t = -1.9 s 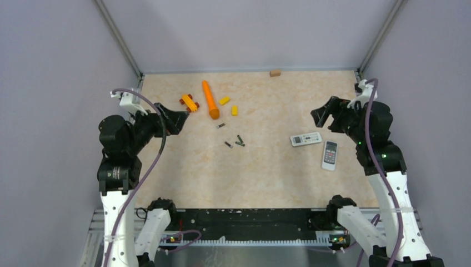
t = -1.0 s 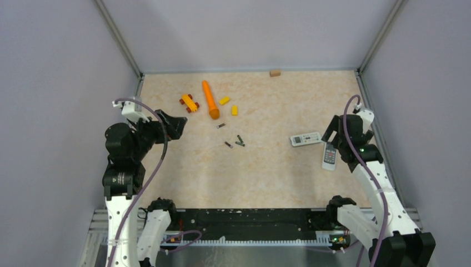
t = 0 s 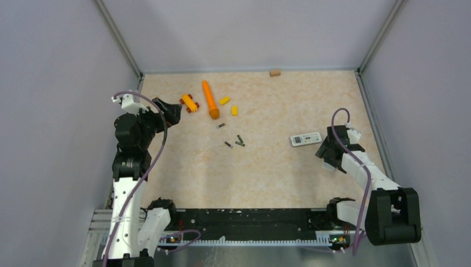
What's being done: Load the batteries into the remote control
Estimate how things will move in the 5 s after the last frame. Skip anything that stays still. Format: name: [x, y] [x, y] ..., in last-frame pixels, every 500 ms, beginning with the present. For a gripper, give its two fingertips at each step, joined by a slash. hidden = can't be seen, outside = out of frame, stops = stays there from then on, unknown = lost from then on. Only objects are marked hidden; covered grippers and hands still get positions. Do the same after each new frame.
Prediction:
white remote control with red button: [330, 156] [326, 152] [320, 145] [295, 133] [274, 132] [263, 130] [258, 125] [249, 125] [241, 126] [236, 125] [234, 118]
robot's left gripper: [162, 113]/[180, 105] [160, 112]/[178, 104] [177, 115]/[192, 110] [208, 121]/[220, 117] [242, 125]/[251, 124] [255, 127]/[262, 125] [259, 124]/[262, 119] [255, 126]/[260, 121] [239, 126]/[247, 120] [234, 124]/[242, 117] [224, 119]/[234, 112]
robot's right gripper: [323, 157]/[340, 167] [321, 156]/[332, 163] [316, 147]/[327, 155] [296, 138]/[302, 143] [275, 139]/[278, 141] [263, 138]/[265, 142] [257, 132]/[258, 135] [255, 129]/[262, 133] [242, 139]/[258, 134] [239, 132]/[245, 130] [241, 126]/[243, 126]

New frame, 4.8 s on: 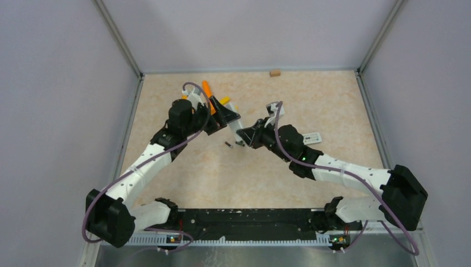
white remote control with red button: [234, 122] [234, 109] [227, 113] [224, 113] [221, 112] [222, 112] [222, 110] [222, 109] [222, 111] [223, 113] [223, 117]
white battery cover: [239, 135] [240, 124] [234, 128] [233, 128] [230, 125] [232, 125] [232, 123] [232, 122] [233, 123] [233, 125] [232, 129]
robot's left gripper: [227, 123]/[239, 115] [229, 110]/[229, 108] [230, 109]/[229, 108] [229, 108]/[229, 107] [222, 104]/[223, 103] [223, 105]/[223, 103] [227, 105]/[226, 103] [224, 103]/[223, 101] [223, 105]/[223, 104] [223, 107]/[223, 105] [223, 111]/[224, 110]
robot's right gripper: [239, 130]/[241, 129] [240, 118]/[241, 117] [234, 123]/[234, 123] [233, 121]/[234, 122] [227, 117]/[230, 119] [226, 115]/[227, 116] [232, 117]/[232, 117] [224, 114]/[227, 118] [231, 120]/[235, 126] [230, 123]/[232, 126] [231, 128]/[232, 130]

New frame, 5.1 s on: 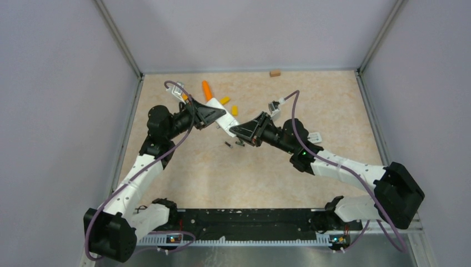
white remote control with red button: [223, 117] [221, 119] [220, 119] [216, 121] [214, 121] [214, 120] [217, 121] [217, 120] [214, 116] [209, 114] [202, 112]
white battery cover: [233, 130] [231, 131] [230, 132] [237, 128] hidden hidden hidden [262, 163] stops
robot's left gripper: [223, 111]/[224, 110] [221, 113]/[222, 112] [220, 114]/[221, 113] [216, 115]/[218, 115] [212, 116]/[214, 115] [214, 115]/[216, 115] [216, 114]/[218, 114] [222, 116]/[223, 119] [214, 109]/[216, 110] [211, 108]/[213, 109] [200, 105]/[203, 105]
robot's right gripper: [231, 128]/[232, 130] [230, 131]/[232, 135] [228, 131]/[229, 133] [231, 130]/[231, 130] [253, 148]/[253, 148] [260, 162]/[261, 163] [261, 159]/[273, 163] [253, 145]/[261, 146] [242, 140]/[247, 139] [241, 141]/[248, 139] [241, 138]/[244, 137]

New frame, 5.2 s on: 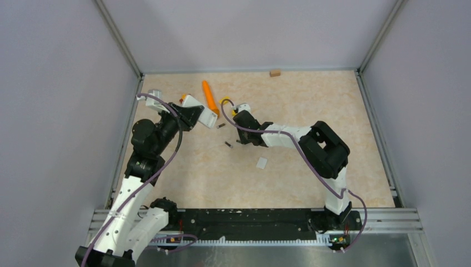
white remote control with red button: [199, 111] [201, 112] [204, 114] [210, 117] [217, 121] [212, 112] [207, 104] [207, 102] stops
green and black battery: hidden hidden [241, 128] [242, 131] [242, 136] [237, 113] [234, 98] [228, 95] [222, 93] stops
robot's left gripper: [199, 106]/[202, 106] [199, 107]/[201, 106] [202, 109]/[205, 109] [213, 112]/[215, 113] [219, 115]/[220, 116] [214, 108]/[215, 108] [206, 99]/[205, 97] [204, 94]/[203, 93] [208, 93]/[206, 92] stops
robot's right gripper: [243, 138]/[245, 137] [243, 135]/[245, 134] [242, 126]/[243, 126] [243, 130]/[244, 129] [245, 139]/[245, 137] [237, 94]/[238, 94] [234, 100]/[235, 100] [227, 98]/[229, 98] [221, 96]/[222, 96] stops

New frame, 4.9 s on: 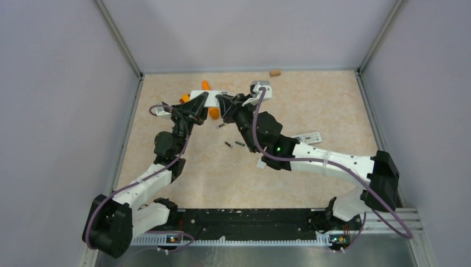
white remote control with red button: [210, 100] [210, 101] [205, 105] [207, 107] [209, 108] [215, 112] [218, 115] [219, 115] [220, 116] [222, 120] [224, 122]
green and black battery: [224, 94] [221, 99] [216, 106] [218, 110] [219, 113] [226, 118] [230, 121] [230, 121] [230, 122] [231, 127] [233, 130]
robot's left gripper: [208, 94]/[206, 92] [209, 95]/[207, 93] [205, 99]/[202, 98] [207, 101]/[205, 99] [209, 102]/[207, 101] [210, 112]/[203, 105] [218, 115]/[216, 111] [218, 113]/[217, 111] [219, 113]/[217, 111] [223, 118]/[222, 116] [225, 120]/[224, 118]
robot's right gripper: [219, 95]/[222, 95] [215, 97]/[225, 96] [230, 93]/[244, 94] [224, 100]/[231, 102] [224, 104]/[225, 104] [231, 106]/[231, 107] [233, 109]/[233, 110] [234, 111]/[235, 112] [246, 103]/[253, 99] [225, 127]/[230, 111] [226, 134]/[228, 120]

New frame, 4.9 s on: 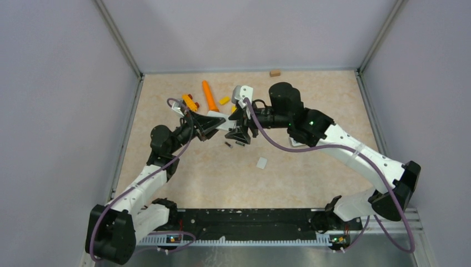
white remote control with red button: [224, 122] [224, 122] [224, 122] [225, 121] [221, 117] [211, 111] [207, 108] stops
green and black battery: [233, 130] hidden hidden hidden [232, 122] [225, 114] hidden hidden hidden hidden hidden
robot's left gripper: [225, 120]/[224, 118] [225, 121]/[225, 119] [225, 121]/[224, 118] [226, 121]/[225, 118] [222, 116]/[221, 114] [210, 108]/[209, 107] [207, 106]/[206, 105] [207, 106]/[206, 104] [206, 105]/[205, 103] stops
robot's right gripper: [225, 135]/[228, 120] [228, 134]/[229, 124] [227, 130]/[227, 127] [227, 127]/[228, 125] [232, 98]/[233, 97] [228, 96]/[229, 96] [223, 95]/[225, 95] [221, 96]/[223, 96] [218, 98]/[222, 98] [213, 99]/[224, 97] [217, 97]/[233, 95]

